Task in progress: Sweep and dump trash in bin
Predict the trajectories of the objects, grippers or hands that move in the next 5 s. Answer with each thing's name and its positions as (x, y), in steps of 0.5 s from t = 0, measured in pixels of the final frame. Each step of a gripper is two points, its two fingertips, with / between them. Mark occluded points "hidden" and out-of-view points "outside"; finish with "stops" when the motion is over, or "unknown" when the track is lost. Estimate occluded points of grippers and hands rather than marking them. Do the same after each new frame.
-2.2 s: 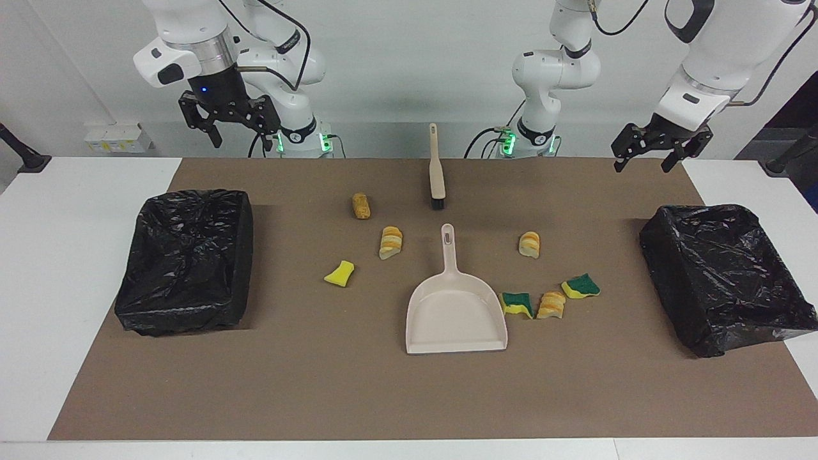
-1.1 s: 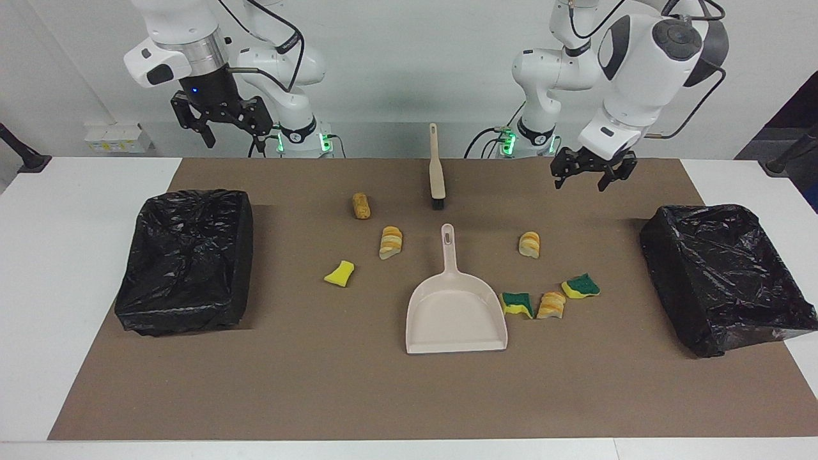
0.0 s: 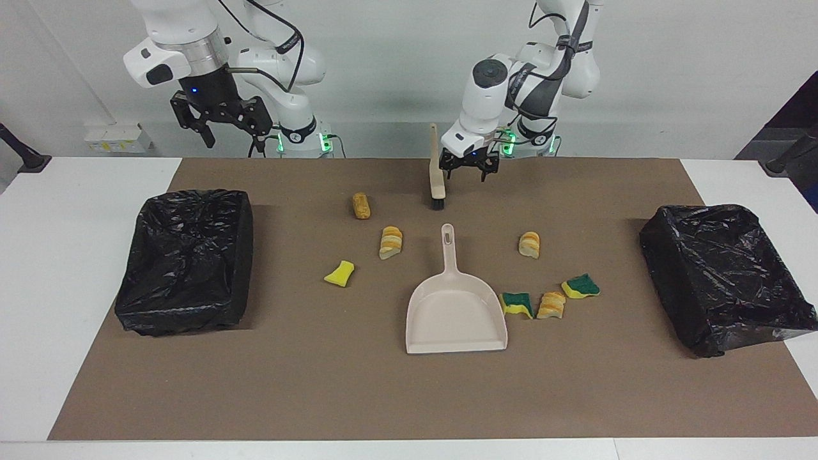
beige dustpan: (455, 304) (455, 304) (455, 304) (455, 304) (455, 304) (455, 304) (457, 305) (461, 308) (451, 289) (448, 274) (447, 269)
beige hand brush with black bristles: (436, 171) (436, 171) (436, 171) (436, 171) (466, 181) (511, 209) (554, 234) (602, 265) (599, 278) (581, 280) (556, 275)
green and yellow sponge: (516, 304) (516, 304) (516, 304) (516, 304) (516, 304) (516, 304) (516, 304) (516, 304) (516, 304) (514, 303) (496, 298)
green and yellow sponge: (580, 286) (580, 286) (580, 286) (580, 286) (580, 286) (580, 286) (580, 286) (581, 287) (580, 300) (568, 309) (543, 305)
striped bread piece: (551, 305) (551, 305) (551, 305) (551, 305) (551, 305) (551, 305) (551, 305) (551, 305) (551, 305) (545, 305) (525, 302)
robot's left gripper: (451, 178)/(482, 181) (414, 156)/(443, 159) (415, 149)/(440, 152) (429, 153)/(437, 153) (452, 162)/(459, 161) (497, 186)/(505, 184) (536, 205)/(544, 205) (585, 238)/(594, 237) (590, 252)/(599, 253) (558, 253)/(567, 253) (555, 252)/(565, 253)
robot's right gripper: (213, 145)/(260, 150) (215, 140)/(260, 145) (232, 154)/(278, 157) (365, 213)/(406, 216) (417, 250)/(453, 252) (423, 251)/(459, 251) (441, 249)/(456, 249) (433, 249)/(445, 246) (390, 247)/(399, 238) (389, 248)/(392, 238) (394, 256)/(395, 245)

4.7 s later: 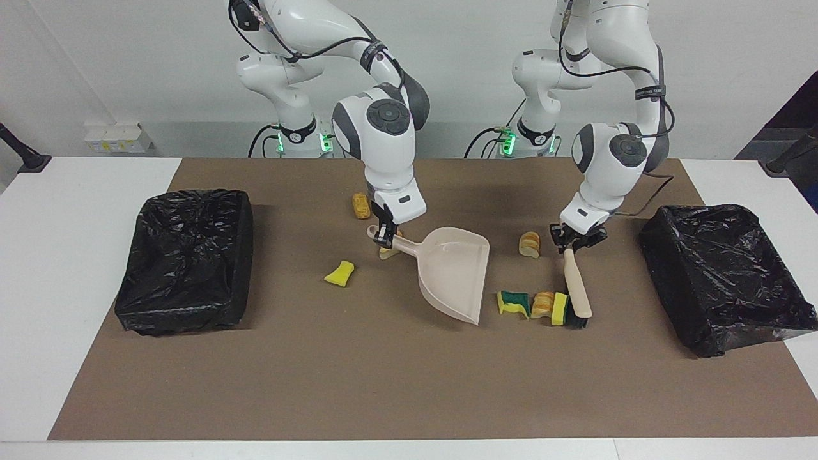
beige hand brush with black bristles: (575, 280) (544, 273) (504, 259) (503, 241) (544, 224) (541, 221) (506, 233) (477, 238) (488, 239) (535, 241) (524, 235)
green and yellow sponge: (513, 303) (486, 296) (464, 266) (454, 243) (454, 241) (454, 241) (454, 241) (448, 243) stops
green and yellow sponge: (561, 309) (532, 302) (487, 286) (468, 280) (474, 285) (474, 285) (474, 285) (463, 285) stops
striped bread piece: (542, 305) (514, 299) (468, 282) (442, 270) stops
short striped bread piece: (529, 244) (529, 244) (529, 244) (529, 244) (529, 244) (529, 244) (507, 248) (489, 250) (493, 248) stops
robot's left gripper: (558, 253)/(567, 253) (545, 248)/(554, 249) (494, 229)/(503, 231) (485, 216)/(494, 217) (523, 199)/(531, 196) (517, 199)/(525, 195) (495, 212)/(503, 211) (460, 209)/(468, 210) (490, 219)/(498, 219) (514, 215)/(521, 213) (476, 208)/(484, 206)

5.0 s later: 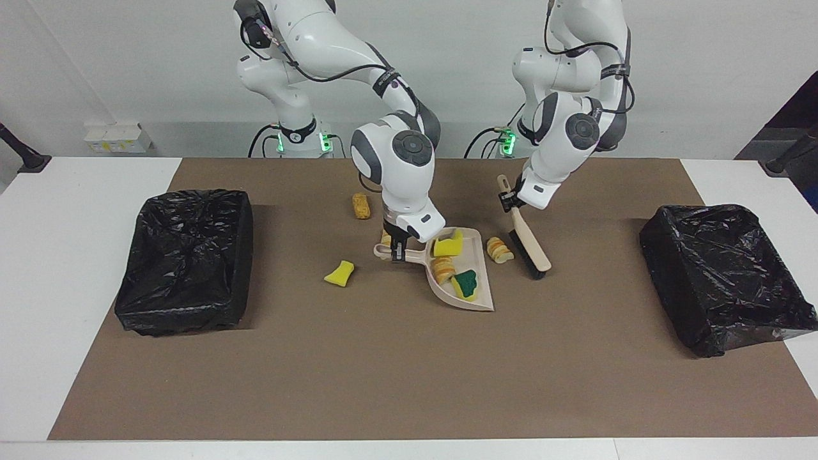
beige dustpan: (449, 267) (449, 267) (449, 267) (449, 267) (428, 265) (363, 250) (282, 236) (207, 234) (170, 232) (152, 234) (153, 235)
beige hand brush with black bristles: (525, 235) (492, 238) (508, 235) (488, 205) (470, 190) (469, 189) (466, 189) stops
green and yellow sponge: (447, 245) (445, 247) (445, 247) (445, 247) (423, 244) (359, 229) (279, 216) (208, 213) (171, 210) (155, 211) (164, 213)
green and yellow sponge: (464, 285) (464, 285) (464, 285) (464, 285) (444, 283) (382, 269) (302, 256) (225, 253) (189, 251) (173, 254) (182, 260)
striped bread piece: (442, 270) (442, 270) (442, 270) (442, 270) (420, 268) (357, 255) (277, 244) (203, 241) (164, 238) (149, 240) (162, 240)
short striped bread piece: (498, 250) (467, 248) (467, 248) (467, 248) (446, 246) (386, 230) (309, 216) (239, 213) (203, 213) (186, 216) (193, 219)
robot's left gripper: (477, 207)/(485, 206) (474, 212)/(482, 211) (492, 209)/(500, 208) (471, 180)/(480, 179) (454, 168)/(462, 167) (453, 165)/(460, 164) (453, 167)/(462, 166) (457, 174)/(487, 172) (518, 189)/(551, 189) (577, 206)/(615, 207) (604, 196)/(645, 197)
robot's right gripper: (395, 262)/(396, 252) (395, 262)/(396, 252) (395, 262)/(396, 252) (395, 263)/(395, 252) (374, 260)/(375, 249) (319, 248)/(320, 237) (212, 238)/(214, 226) (112, 226)/(118, 214) (76, 221)/(83, 210) (68, 220)/(73, 209) (66, 214)/(72, 202)

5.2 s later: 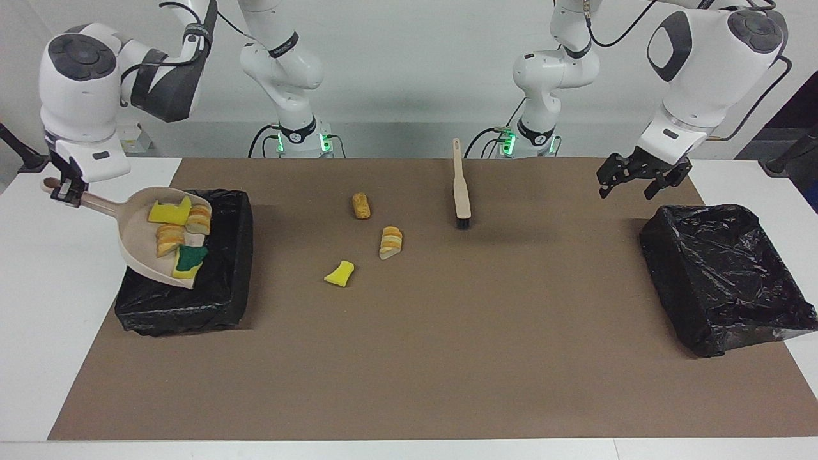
beige dustpan: (155, 234) (143, 229) (136, 227) (179, 256) (288, 286) (370, 321) (415, 344) (467, 329) (486, 320) stops
green and yellow sponge: (170, 212) (209, 235) (206, 239) hidden (206, 239) stops
green and yellow sponge: (189, 262) (203, 271) (204, 265) hidden (204, 264) stops
striped bread piece: (170, 239) (227, 254) (227, 256) hidden (227, 256) stops
short striped bread piece: (198, 220) (221, 229) (219, 229) hidden (219, 229) stops
robot's right gripper: (73, 203)/(80, 191) (63, 194)/(70, 182) (56, 189)/(63, 177) (101, 206)/(113, 197) (232, 221)/(246, 215) (342, 248)/(356, 246) (413, 275)/(427, 274) (454, 267)/(467, 266) (470, 259)/(482, 258) (456, 269)/(478, 268) (409, 269)/(450, 271)

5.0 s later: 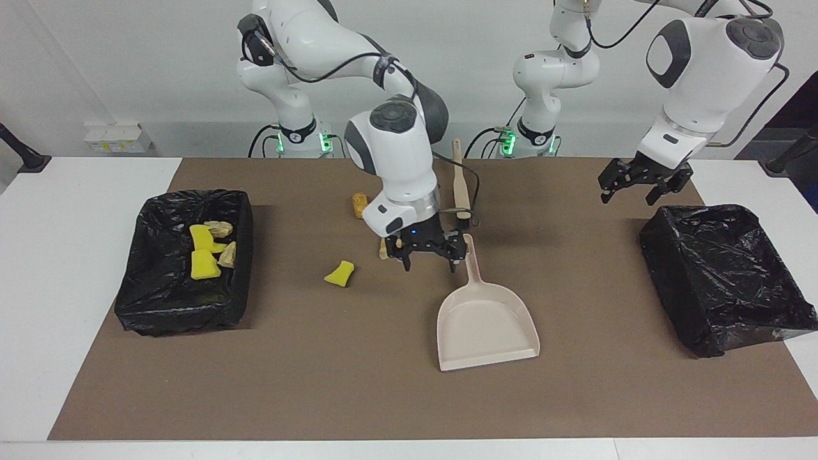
beige dustpan: (486, 319) (486, 319) (486, 319) (486, 319) (486, 319) (502, 327) (530, 340) (546, 337) (581, 293) (560, 275) (553, 271)
robot's left gripper: (607, 200)/(649, 201) (561, 232)/(602, 236) (477, 258)/(514, 259) (454, 259)/(485, 258) (458, 262)/(476, 262) (476, 270)/(488, 270) (544, 273)/(557, 275) (607, 260)/(619, 267) (635, 254)/(643, 264) (620, 257)/(624, 267) (613, 254)/(618, 264)
robot's right gripper: (413, 270)/(454, 272) (298, 219)/(342, 224) (241, 162)/(287, 166) (243, 146)/(287, 150) (238, 152)/(283, 155) (238, 153)/(284, 156) (298, 145)/(343, 143) (391, 136)/(429, 135) (433, 139)/(466, 138) (447, 156)/(473, 156) (446, 160)/(466, 159)

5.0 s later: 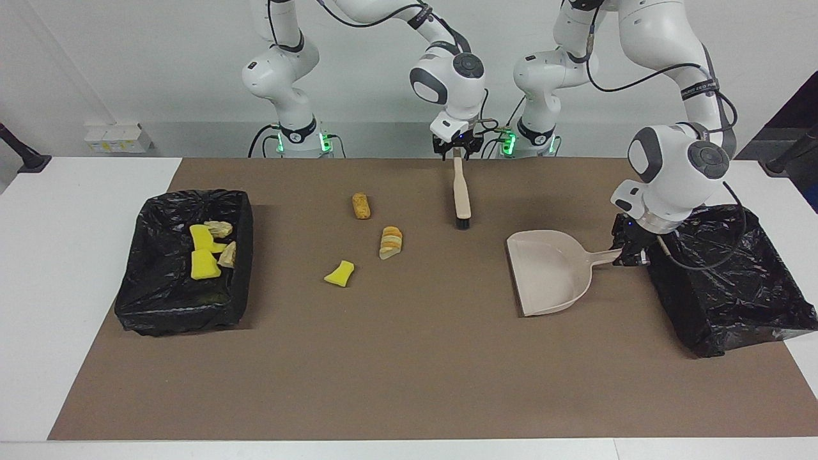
beige dustpan: (553, 271) (551, 271) (526, 275) (503, 275) (481, 254) (476, 249) stops
beige hand brush with black bristles: (460, 189) (456, 190) (437, 194) (412, 189) (355, 177) (353, 184) (384, 209) (404, 216) (440, 207) (403, 214) (354, 234)
striped bread piece: (390, 241) (390, 241) (390, 241) (390, 241) (390, 241) (390, 242) (397, 250) (413, 259) (435, 268) stops
small golden bread roll: (362, 206) (362, 206) (362, 206) (362, 206) (362, 206) (365, 207) (396, 224) (416, 231) (457, 230) stops
robot's left gripper: (614, 254)/(618, 264) (610, 254)/(614, 265) (591, 255)/(596, 266) (548, 249)/(553, 259) (535, 232)/(538, 242) (529, 230)/(532, 239) stops
robot's right gripper: (445, 160)/(466, 159) (453, 160)/(461, 161) (447, 169)/(456, 170) (407, 152)/(416, 154) (370, 145)/(377, 149) (373, 152)/(380, 157) (394, 177)/(402, 179) (423, 179)/(432, 179) (439, 174)/(448, 173) (396, 175)/(405, 173) (340, 198)/(349, 196)

